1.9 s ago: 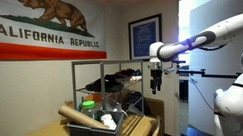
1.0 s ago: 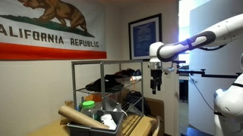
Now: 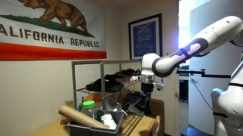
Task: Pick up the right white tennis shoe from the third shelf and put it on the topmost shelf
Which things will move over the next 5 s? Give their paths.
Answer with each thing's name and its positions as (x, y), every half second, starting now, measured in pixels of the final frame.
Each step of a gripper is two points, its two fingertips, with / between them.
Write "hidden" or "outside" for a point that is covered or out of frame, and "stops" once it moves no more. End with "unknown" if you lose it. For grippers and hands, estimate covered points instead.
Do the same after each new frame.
gripper: (148, 106)/(144, 110) (138, 107)/(133, 112) (134, 104)/(127, 107) (132, 103)/(124, 104) (130, 100)/(121, 100) (131, 103)/(121, 104) (130, 103)/(120, 104) (125, 102)/(116, 103) (121, 102)/(111, 103) (122, 101)/(113, 103) (125, 104)/(116, 106)

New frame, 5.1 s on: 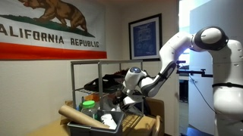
white tennis shoe: (110, 107) (110, 107) (110, 107) (115, 108) (124, 107) (132, 105) (139, 103) (146, 100) (150, 96) (149, 89) (148, 81)
gripper: (125, 104)/(116, 106) (121, 106)/(117, 107) (119, 107)/(118, 107) (121, 107)/(120, 107) (131, 105)/(130, 105) (140, 102)/(140, 102) (148, 98)/(147, 98) (154, 94)/(153, 94) (159, 89)/(159, 90) (161, 84)/(160, 84) (159, 76)/(158, 76)

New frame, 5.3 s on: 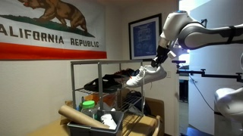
white tennis shoe: (147, 76) (145, 67) (143, 60) (141, 52) (141, 43) (133, 44) (123, 49) (120, 52) stops
gripper: (157, 68)/(156, 68) (154, 59)/(153, 59) (149, 51)/(149, 52) (148, 44)/(147, 44) (150, 34)/(149, 34) (142, 33)/(141, 34) (131, 45)/(130, 45) (131, 49)/(129, 50) (133, 49)/(126, 52) (135, 46)/(126, 48) (139, 40)/(130, 44)

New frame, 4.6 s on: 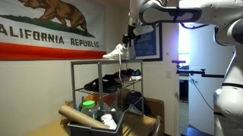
white tennis shoe: (120, 53) (120, 53) (120, 53) (119, 53) (117, 53) stops
gripper: (135, 44)/(126, 47) (140, 40)/(131, 43) (144, 41)/(136, 46) (145, 44)/(138, 49) (140, 48)/(133, 53) (135, 49)/(127, 54) (133, 51)/(126, 55) (134, 52)/(127, 56) (138, 52)/(131, 56) (142, 50)/(136, 54) (145, 51)/(140, 54)

